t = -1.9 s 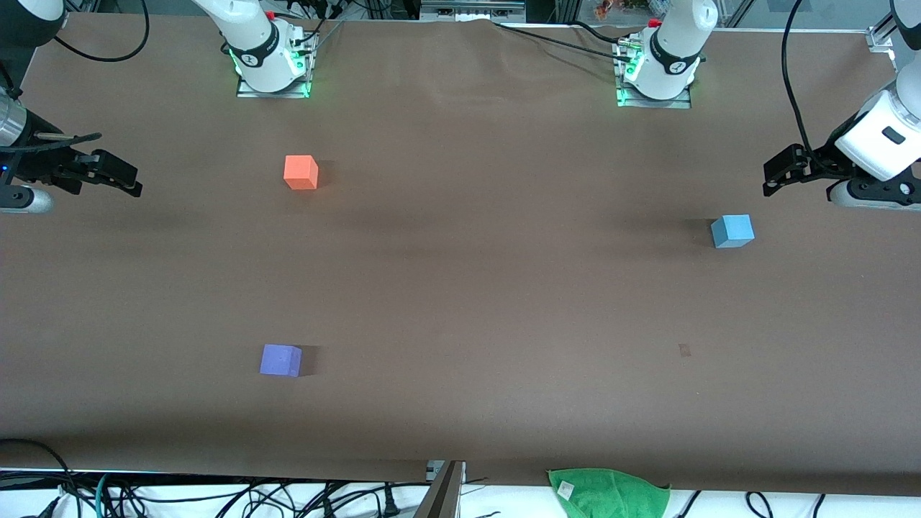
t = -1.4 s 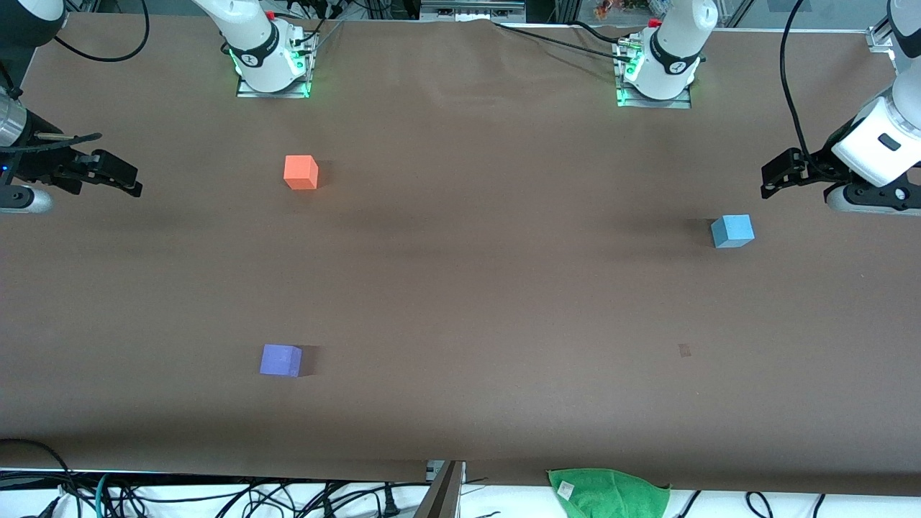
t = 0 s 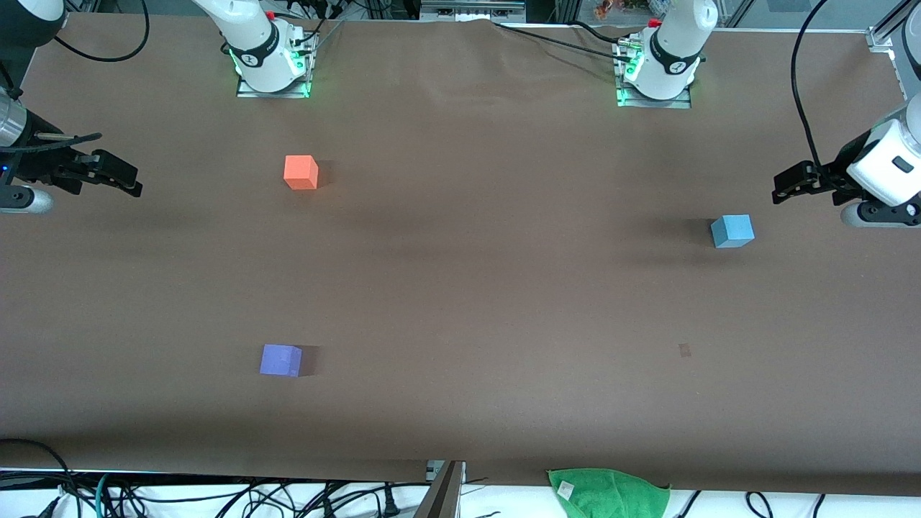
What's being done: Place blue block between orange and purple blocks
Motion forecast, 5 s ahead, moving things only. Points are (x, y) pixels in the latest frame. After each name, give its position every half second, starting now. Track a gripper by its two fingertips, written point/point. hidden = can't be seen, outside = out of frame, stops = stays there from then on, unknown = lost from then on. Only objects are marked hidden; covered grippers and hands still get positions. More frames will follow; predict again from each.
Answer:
robot's left gripper: (777, 198)/(833, 199) (776, 230)/(829, 230) (748, 243)/(790, 243) (729, 233)/(767, 237) (717, 228)/(749, 228) (717, 231)/(739, 231) (726, 234)/(751, 235) (640, 228)/(670, 229) (499, 237)/(526, 236) (452, 250)/(476, 249) (442, 247)/(479, 245)

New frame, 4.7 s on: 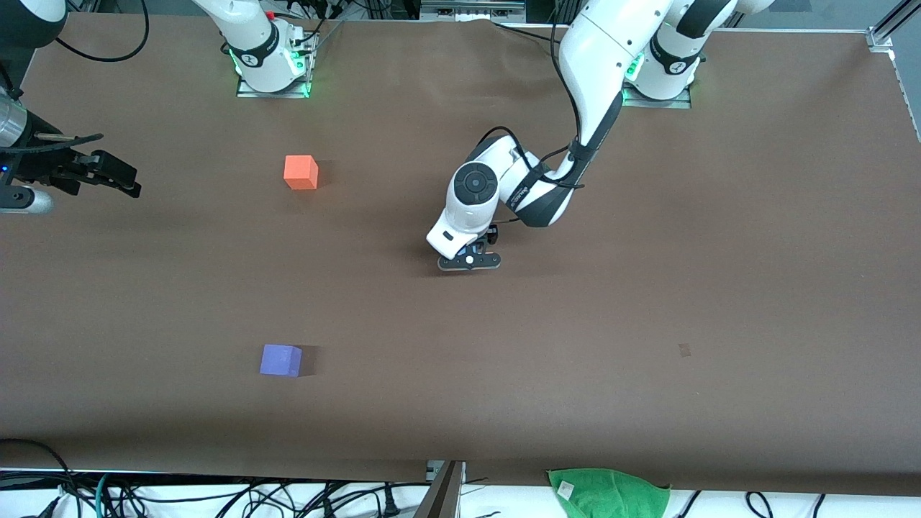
robot's left gripper: (445, 245)/(477, 244) (449, 242)/(489, 239) (579, 233)/(630, 227) (729, 218)/(785, 216) (753, 211)/(811, 209) (766, 185)/(824, 183) (764, 174)/(821, 172) stops
robot's right gripper: (81, 190)/(137, 193) (96, 198)/(149, 200) (165, 222)/(211, 220) (302, 214)/(347, 216) (421, 229)/(460, 237) (435, 236)/(474, 241) (436, 242)/(473, 245) (440, 241)/(477, 244) (441, 242)/(478, 245) (442, 246)/(477, 249) (449, 251)/(472, 253)

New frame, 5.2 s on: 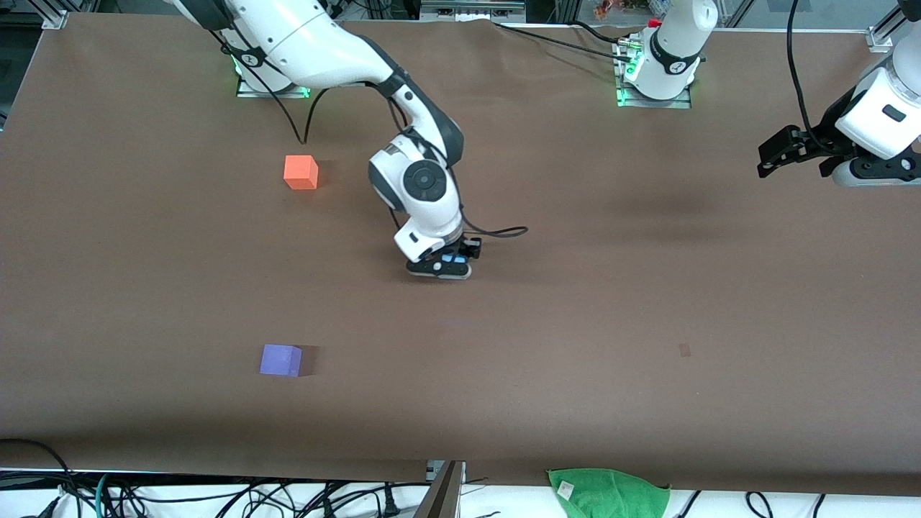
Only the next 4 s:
light blue block: (453, 258) (407, 263) (373, 261) (310, 262) (296, 256) stops
robot's right gripper: (441, 258)/(465, 260) (391, 264)/(416, 264) (357, 257)/(382, 255) (283, 257)/(309, 252) (286, 252)/(309, 248) (282, 252)/(305, 253) (280, 253)/(310, 255) (264, 246)/(304, 247) (213, 198)/(263, 196)

